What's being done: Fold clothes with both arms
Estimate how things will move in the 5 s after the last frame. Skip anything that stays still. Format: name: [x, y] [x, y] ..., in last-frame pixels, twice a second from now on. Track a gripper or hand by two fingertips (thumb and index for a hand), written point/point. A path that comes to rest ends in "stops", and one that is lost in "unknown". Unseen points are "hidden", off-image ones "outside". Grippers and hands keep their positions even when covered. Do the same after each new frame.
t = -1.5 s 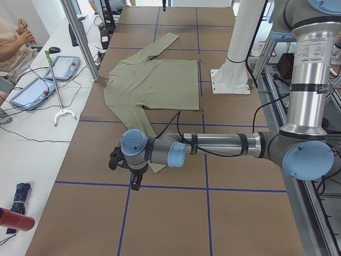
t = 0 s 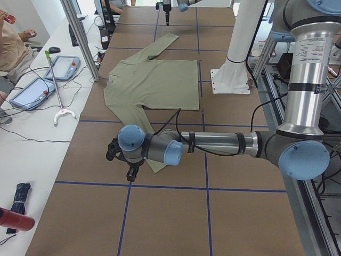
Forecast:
drink bottle with red label: [6, 18] [4, 12] [1, 6] [2, 9] [13, 20] [22, 28] [27, 32] stops
hand on the left: [5, 15]/[9, 14] outside outside outside [14, 19]/[20, 22] [17, 22]/[23, 24] [23, 27]/[29, 29] stops
hand on the right: [30, 34]/[35, 31] [30, 34]/[36, 31] [31, 35]/[37, 32] [31, 34]/[37, 32] [27, 28]/[33, 25] [23, 25]/[29, 22] [21, 25]/[26, 21] [21, 29]/[26, 26] [22, 35]/[28, 34] stops
robot's left gripper: [134, 176]/[141, 158] [132, 174]/[139, 157] [133, 173]/[141, 155] [136, 172]/[143, 155] [136, 172]/[144, 155] [137, 173]/[144, 155] [136, 172]/[144, 154] [136, 170]/[143, 153] [137, 169]/[145, 151] stops
robot's right gripper: [168, 27]/[169, 23] [170, 32]/[171, 29] [169, 34]/[170, 31] [169, 35]/[170, 32] [168, 35]/[169, 34] [168, 34]/[168, 34] [163, 37]/[163, 37] [151, 53]/[151, 53] [146, 73]/[146, 72] [149, 86]/[149, 86] [147, 90]/[149, 89]

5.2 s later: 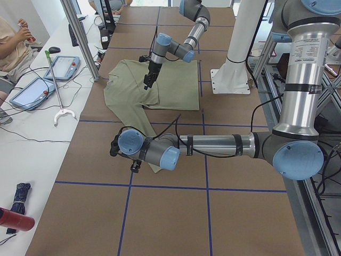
olive green long-sleeve shirt: [147, 91] [147, 91] [147, 91] [147, 91] [147, 91] [147, 91] [147, 91] [147, 91] [148, 90] [149, 88] [150, 85]
drink bottle with red label: [27, 32] [38, 26] [50, 20] [61, 14] [65, 13] stops
hand on the left: [24, 29]/[29, 30] [28, 35]/[33, 35] [32, 40]/[38, 41] [36, 46]/[42, 47] [37, 51]/[42, 52] [32, 58]/[36, 59] [26, 65]/[29, 67] [26, 66]/[29, 67] [26, 66]/[29, 67] [22, 55]/[23, 55] [13, 31]/[10, 29]
hand on the right: [23, 36]/[29, 35] [34, 27]/[38, 24] [44, 17]/[48, 14] [54, 8]/[57, 3] [56, 8]/[58, 2] [50, 24]/[53, 20] [43, 42]/[47, 42] stops
robot's left gripper: [139, 165]/[145, 148] [145, 171]/[149, 154] [154, 174]/[157, 159] [154, 177]/[157, 163] [152, 176]/[156, 163] [153, 176]/[157, 164] [154, 172]/[156, 168] [157, 158]/[157, 158] [150, 116]/[150, 116] [142, 72]/[142, 71] [142, 45]/[142, 45]
robot's right gripper: [144, 89]/[149, 87] [145, 69]/[152, 68] [150, 53]/[156, 52] [150, 51]/[156, 50] [151, 52]/[156, 50] [151, 52]/[156, 50] [151, 51]/[156, 50] [150, 50]/[156, 49] [149, 41]/[155, 40] [147, 29]/[153, 29] [150, 26]/[155, 25]

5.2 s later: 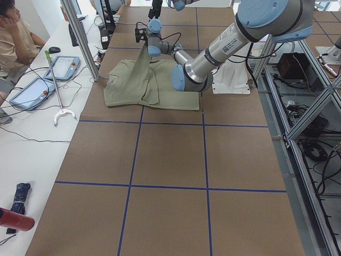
hand on the left: [9, 19]/[3, 16] [9, 19]/[3, 16] [24, 30]/[23, 29] [41, 42]/[45, 43] [49, 46]/[56, 48] [51, 46]/[58, 49] [51, 46]/[58, 49] [51, 46]/[59, 49] [51, 46]/[58, 48] [49, 45]/[56, 48] [46, 42]/[52, 45]
robot's left gripper: [146, 44]/[146, 44] [148, 48]/[147, 41] [151, 52]/[150, 41] [151, 66]/[150, 55] [150, 69]/[150, 58] [151, 69]/[150, 58] [151, 69]/[151, 57] [152, 68]/[151, 57] [164, 78]/[162, 68] [185, 96]/[182, 87] [190, 107]/[186, 99]
robot's right gripper: [150, 25]/[155, 23] [151, 25]/[156, 24] [159, 40]/[165, 38] [178, 58]/[183, 56] [189, 64]/[195, 61] [191, 63]/[196, 61] [192, 63]/[196, 61] [195, 63]/[195, 62] [196, 60]/[197, 60] stops

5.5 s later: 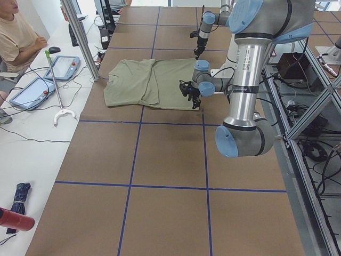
olive green long-sleeve shirt: [152, 84] [152, 84] [152, 84] [152, 84] [153, 83] [158, 82] [160, 81] [152, 82] [144, 83] [142, 83] [141, 83]
hand on the right: [39, 37]/[44, 38] [39, 37]/[44, 39] [39, 36]/[44, 37] [40, 36]/[45, 36] [43, 35]/[49, 34] stops
robot's left gripper: [194, 109]/[190, 101] [197, 110]/[193, 103] [197, 112]/[194, 105] [197, 111]/[194, 106] [198, 107]/[198, 107] [208, 97]/[208, 97] [209, 89]/[209, 89] [179, 86]/[179, 86] [149, 92]/[149, 92] [131, 100]/[131, 100] [125, 102]/[124, 102]
robot's right gripper: [197, 60]/[197, 60] [197, 60]/[197, 60] [197, 60]/[197, 60] [197, 60]/[197, 60] [197, 60]/[197, 60] [198, 56]/[198, 56] [198, 49]/[199, 49] [176, 49]/[177, 49] [148, 51]/[148, 50] [134, 54]/[135, 54] [131, 56]/[131, 56]

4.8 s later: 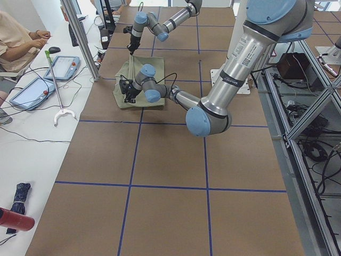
olive green long-sleeve shirt: [141, 83] [141, 83] [140, 84] [140, 84] [140, 84] [140, 84] [140, 84] [141, 83] [156, 78] [174, 72] [181, 69]
robot's left gripper: [125, 102]/[125, 102] [124, 103]/[124, 103] [122, 105]/[122, 102] [122, 100]/[122, 96] [124, 98]/[124, 94] [124, 98]/[123, 93] [124, 98]/[123, 93] [124, 98]/[123, 93] [132, 93]/[131, 87] [145, 88]/[144, 75] [154, 86]/[154, 73]
robot's right gripper: [132, 55]/[132, 55] [130, 56]/[131, 56] [128, 56]/[131, 55] [136, 54]/[141, 53] [150, 56]/[156, 55] [158, 60]/[164, 59] [160, 60]/[164, 59] [163, 58]/[163, 58] [182, 52]/[182, 52] [208, 52]/[208, 52] [217, 54]/[219, 51]

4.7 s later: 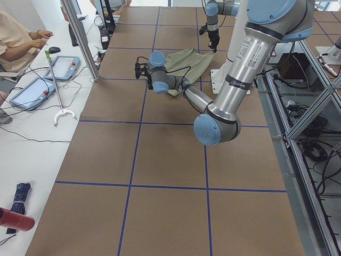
olive green long-sleeve shirt: [181, 69] [181, 70] [181, 70] [181, 70] [181, 70] [180, 70] [177, 72] [174, 73] [166, 76] [157, 79] [154, 80]
hand on the right: [46, 35]/[53, 34] [46, 35]/[53, 34] [47, 36]/[53, 34] [47, 36]/[54, 34] [47, 35]/[54, 34] [46, 35]/[53, 34] [43, 35]/[50, 33] [40, 34]/[47, 33] [41, 36]/[47, 36] [42, 38]/[47, 40] [42, 38]/[47, 40]
robot's left gripper: [149, 87]/[148, 75] [159, 85]/[157, 72] [173, 92]/[170, 81] [178, 97]/[175, 88] [178, 94]/[175, 88] [177, 95]/[175, 90] [176, 95]/[175, 92] [159, 90]/[159, 90] [131, 82]/[131, 82] [120, 84]/[120, 84] [116, 86]/[116, 86]
robot's right gripper: [214, 53]/[215, 52] [213, 53]/[217, 49] [185, 47]/[192, 43] [174, 47]/[181, 44] [172, 49]/[178, 46] [171, 50]/[178, 46] [171, 50]/[178, 47] [171, 50]/[178, 47] [170, 50]/[177, 47] [169, 52]/[175, 49] [169, 53]/[175, 51]

